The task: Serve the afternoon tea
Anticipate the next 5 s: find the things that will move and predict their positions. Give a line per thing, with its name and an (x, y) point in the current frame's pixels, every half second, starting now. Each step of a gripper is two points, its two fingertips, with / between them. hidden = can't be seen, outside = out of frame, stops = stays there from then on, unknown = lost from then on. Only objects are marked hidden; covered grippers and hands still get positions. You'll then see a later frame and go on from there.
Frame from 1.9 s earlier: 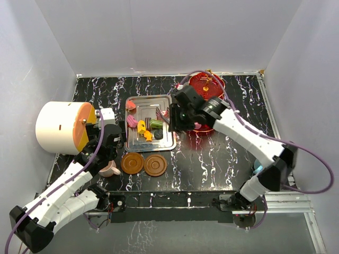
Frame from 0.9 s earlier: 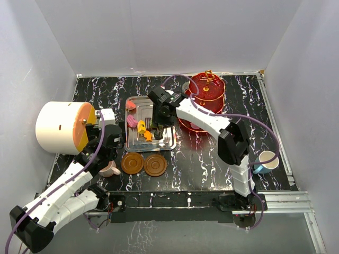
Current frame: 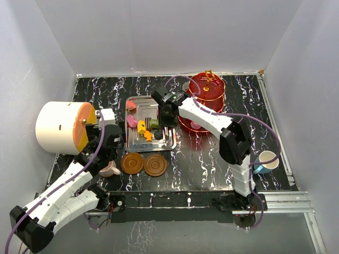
metal tongs: (165, 125) (171, 129) (178, 137) (174, 131) (174, 129) (174, 128) (173, 129) (173, 130) (175, 121) (179, 117) (184, 119)
pink triangular cake slice: (162, 114) (164, 115) (169, 123) (169, 124) (169, 124) (169, 124) (169, 124) (169, 124) (170, 112) hidden hidden
robot's right gripper: (163, 129)/(168, 129) (171, 136)/(176, 136) (177, 147)/(182, 146) (174, 138)/(180, 138) (173, 134)/(181, 135) (172, 132)/(179, 134) (172, 134)/(179, 135) (171, 135)/(178, 136) (174, 124)/(180, 125) (179, 126)/(185, 126) (184, 129)/(189, 129)

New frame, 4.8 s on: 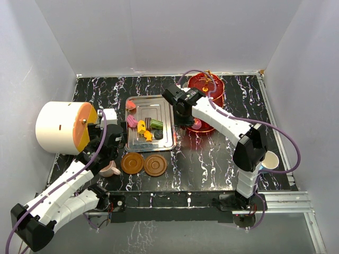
metal tongs: (181, 117) (191, 123) (190, 124) (189, 123) (189, 122) (184, 121) (183, 123) (187, 127) (189, 130) (170, 121) (150, 112)
round pink pastry: (197, 124) hidden (200, 125) (199, 125) (199, 124) (199, 124) (199, 125) hidden hidden (210, 121) (210, 121)
robot's right gripper: (181, 126)/(186, 126) (191, 132)/(197, 132) (186, 131)/(192, 131) (187, 129)/(193, 129) (186, 129)/(195, 128) (179, 127)/(186, 127) (177, 131)/(183, 131) (188, 138)/(194, 138) (188, 136)/(194, 136) (171, 130)/(177, 130) (148, 114)/(154, 113)

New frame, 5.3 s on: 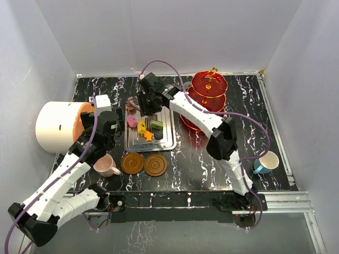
metal tongs: (141, 111) (140, 110) (140, 112) (148, 114) (154, 110) (155, 103) (150, 101) (149, 107) (147, 109) (145, 108) (156, 100)
salmon-topped cake piece: (130, 105) (132, 104) (131, 103) (139, 103) (144, 102) (141, 103) (138, 103) (140, 103) (137, 105) (135, 105) (148, 94)
robot's left gripper: (93, 122)/(115, 119) (90, 119)/(112, 114) (89, 120)/(111, 115) (90, 124)/(112, 120) (92, 130)/(114, 126) (94, 137)/(115, 133) stops
robot's right gripper: (142, 115)/(149, 113) (141, 116)/(148, 114) (139, 116)/(145, 114) (150, 116)/(154, 116) (155, 115)/(159, 115) (154, 108)/(159, 108) (144, 107)/(149, 108) (149, 112)/(155, 113) (146, 115)/(153, 116) (143, 114)/(147, 116) (155, 105)/(160, 105)

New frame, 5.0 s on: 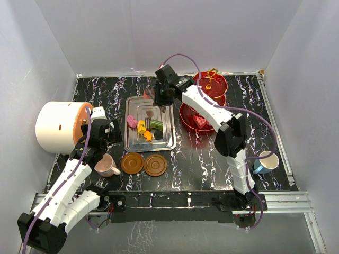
metal tongs: (156, 100) (160, 108) (152, 115) (149, 116) (154, 111) (159, 107) (161, 110) (164, 114) (164, 116) (167, 114) (178, 115)
salmon-topped cake piece: (148, 94) hidden hidden hidden hidden (159, 114) (159, 114) (158, 113) hidden hidden hidden
robot's right gripper: (155, 105)/(159, 105) (164, 112)/(168, 110) (164, 118)/(168, 115) (164, 122)/(167, 119) (155, 128)/(161, 123) (159, 111)/(166, 109) (160, 116)/(168, 115) (164, 122)/(171, 120) (163, 122)/(170, 121) (165, 121)/(171, 120) (175, 122)/(181, 122)

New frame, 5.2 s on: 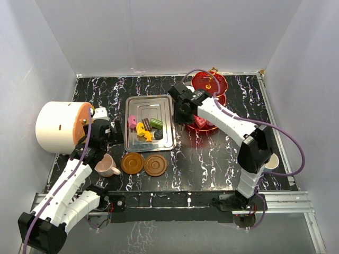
metal tongs: (181, 115) (188, 117) (189, 117) (188, 116) (188, 116) (185, 116) (184, 118) (187, 120) (186, 120) (184, 120) (182, 120)
pink triangular cake slice: (200, 122) (201, 122) (200, 122) (200, 122) (200, 121) (198, 121) (197, 121) hidden hidden hidden (194, 119)
robot's right gripper: (178, 123)/(184, 123) (183, 123)/(189, 124) (185, 123)/(191, 124) (187, 121)/(193, 121) (186, 121)/(194, 121) (182, 121)/(190, 121) (183, 125)/(192, 125) (185, 125)/(191, 125) (186, 125)/(191, 125) (185, 124)/(191, 123) (181, 124)/(188, 123)

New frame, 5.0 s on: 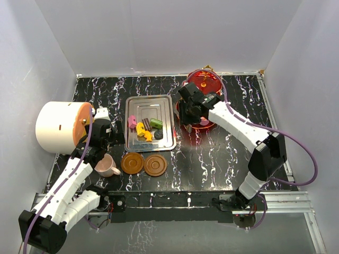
metal tongs: (183, 120) (175, 111) (168, 102) (160, 114) (153, 127) (161, 124) (170, 123) (171, 126) (172, 128) (172, 126) (172, 124)
robot's right gripper: (181, 124)/(188, 123) (177, 125)/(184, 125) (168, 111)/(175, 110) (168, 124)/(175, 123) (156, 134)/(162, 132) (162, 127)/(168, 126) (170, 129)/(177, 129) (172, 136)/(178, 136) (174, 135)/(180, 135) (173, 128)/(179, 129) (173, 130)/(180, 131)

